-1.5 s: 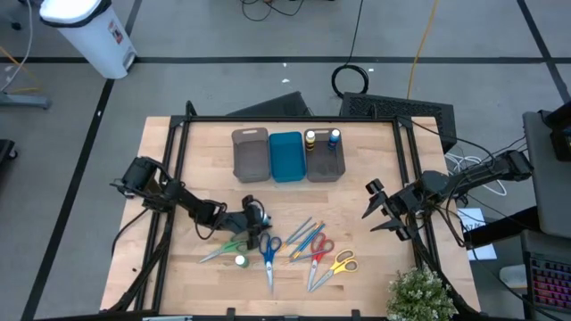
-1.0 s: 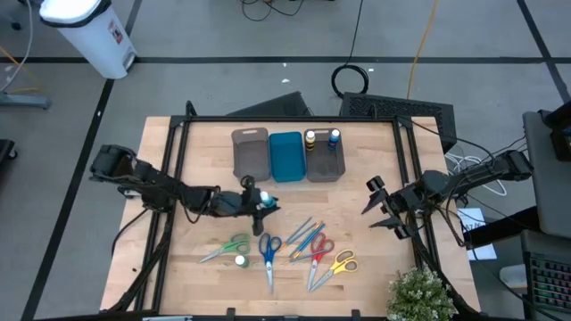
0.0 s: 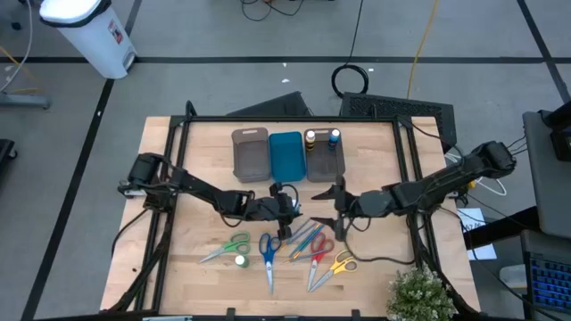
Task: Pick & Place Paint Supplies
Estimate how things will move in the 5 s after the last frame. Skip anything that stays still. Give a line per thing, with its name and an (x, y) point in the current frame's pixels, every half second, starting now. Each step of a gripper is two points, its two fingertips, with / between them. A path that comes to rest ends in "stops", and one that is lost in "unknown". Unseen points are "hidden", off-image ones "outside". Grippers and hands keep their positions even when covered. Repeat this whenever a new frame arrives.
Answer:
teal paint bottle with white cap: (296, 206) (297, 206) (297, 206) (297, 206) (309, 204) (324, 190) (333, 176) (336, 167) (340, 161) (341, 163) (338, 165)
robot's left gripper: (301, 206)/(303, 213) (303, 208)/(305, 215) (303, 208)/(304, 215) (302, 207)/(304, 216) (298, 194)/(301, 215) (299, 190)/(303, 212) stops
robot's right gripper: (311, 217)/(312, 199) (295, 213)/(297, 197) (293, 210)/(295, 198) (294, 211)/(294, 205) (305, 205)/(305, 199) (327, 186)/(328, 181) (335, 173)/(337, 168) (338, 163)/(340, 159) (341, 160)/(344, 155) (341, 160)/(345, 156) (336, 164)/(339, 160)

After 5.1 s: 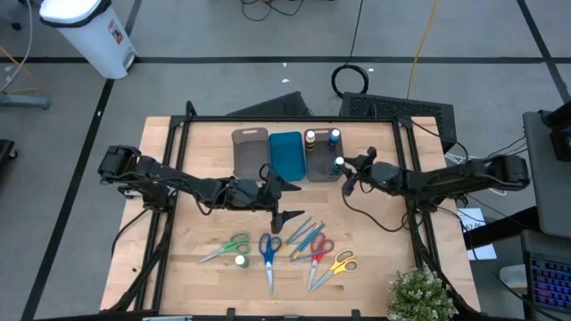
robot's right gripper: (336, 164)/(339, 159) (333, 167)/(337, 162) (332, 168)/(337, 160) (332, 166)/(338, 157) (335, 168)/(340, 159) (344, 169)/(348, 163) (352, 165)/(352, 165) (345, 171)/(345, 171) (344, 173)/(344, 172) (346, 169)/(346, 169) (336, 188)/(336, 188)

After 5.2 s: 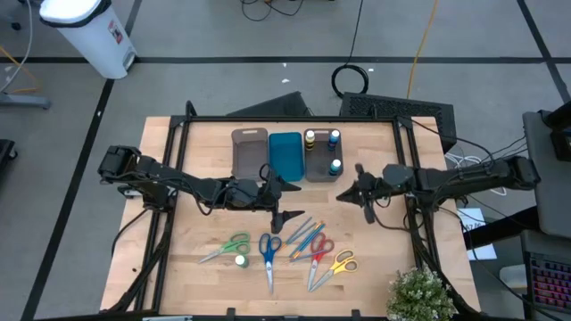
green paint bottle with white cap: (242, 261) (242, 261) (242, 261) (242, 261) hidden hidden hidden hidden hidden (294, 173) (300, 171)
robot's left gripper: (302, 188)/(305, 211) (302, 191)/(306, 211) (277, 218)/(279, 241) (253, 243)/(252, 268) (244, 252)/(244, 276) (241, 248)/(242, 270) (241, 254)/(241, 264) (243, 245)/(245, 253) (268, 218)/(269, 227) (291, 173)/(293, 181) (305, 153)/(306, 161)

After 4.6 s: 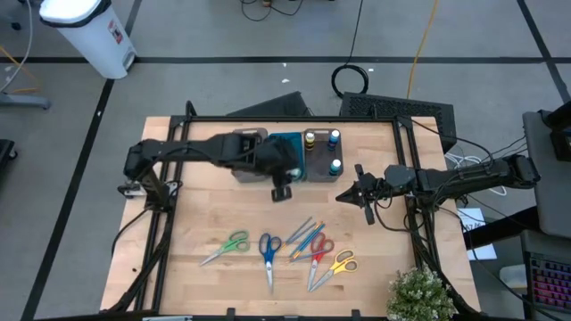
green paint bottle with white cap: (294, 173) (302, 171) (309, 168) (317, 166) (318, 170) stops
robot's left gripper: (295, 166)/(297, 174) (306, 153)/(308, 160) (306, 158)/(308, 165) (310, 162)/(311, 169) (310, 166)/(312, 172) (310, 164)/(313, 174) (308, 162)/(310, 173) (299, 154)/(301, 166) (301, 185)/(301, 199) (297, 234)/(293, 249) (264, 223)/(265, 237)

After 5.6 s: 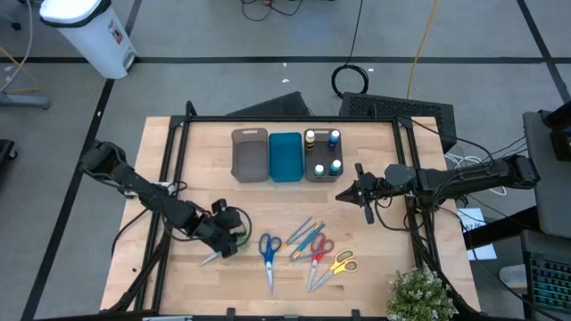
green-handled scissors: (228, 246) (228, 246) (229, 246) (233, 240) (239, 208) (243, 172) (243, 147) (250, 152) stops
robot's left gripper: (242, 224)/(245, 234) (238, 226)/(241, 236) (238, 226)/(240, 232) (241, 221)/(242, 223) (246, 192)/(247, 193) (236, 145)/(237, 146) (236, 124)/(237, 125) (246, 132)/(248, 133) (248, 135)/(250, 136) stops

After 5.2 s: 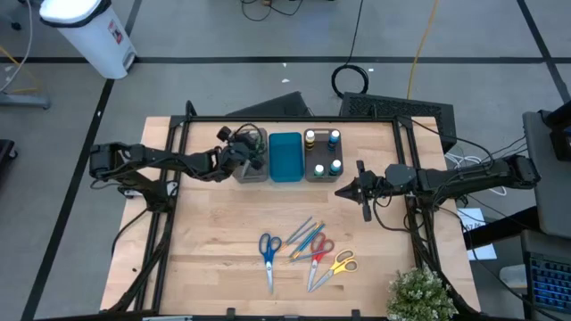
blue-handled scissors: (269, 258) (269, 258) (269, 258) (269, 258) (269, 258) (269, 258) (268, 256) (259, 246) (256, 242) stops
robot's left gripper: (251, 132)/(259, 138) (277, 147)/(283, 156) (284, 187)/(288, 198) (279, 224)/(280, 235) (264, 223)/(268, 232) (264, 229)/(267, 239) (263, 238)/(265, 248) (251, 227)/(253, 237) (247, 224)/(251, 232) (245, 218)/(251, 225) (243, 220)/(250, 227)

